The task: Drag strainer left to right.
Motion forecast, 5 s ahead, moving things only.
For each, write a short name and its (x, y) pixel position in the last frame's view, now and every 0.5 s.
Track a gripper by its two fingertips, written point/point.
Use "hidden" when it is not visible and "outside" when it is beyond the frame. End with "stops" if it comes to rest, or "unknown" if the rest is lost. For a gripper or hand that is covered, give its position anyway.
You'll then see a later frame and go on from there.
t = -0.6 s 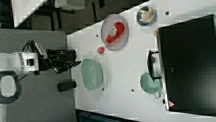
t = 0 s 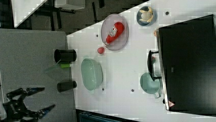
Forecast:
green oval strainer: (92, 74) (92, 74) (92, 74) (92, 74) (93, 75) (95, 75) (97, 73) (102, 72) (113, 72) (119, 71) (124, 71)
black robot gripper: (45, 89)/(55, 105) (57, 83)/(65, 97) (69, 76)/(74, 89) (78, 69)/(81, 80) (88, 70)/(91, 82) (97, 71)/(100, 84) (100, 67)/(102, 81) (106, 65)/(107, 80) (118, 64)/(118, 80) (125, 63)/(125, 80) (131, 62)/(132, 79)

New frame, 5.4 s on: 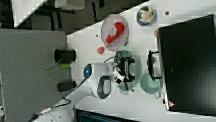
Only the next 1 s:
black robot gripper: (135, 60)/(135, 78) (117, 60)/(121, 75) (89, 63)/(97, 77)

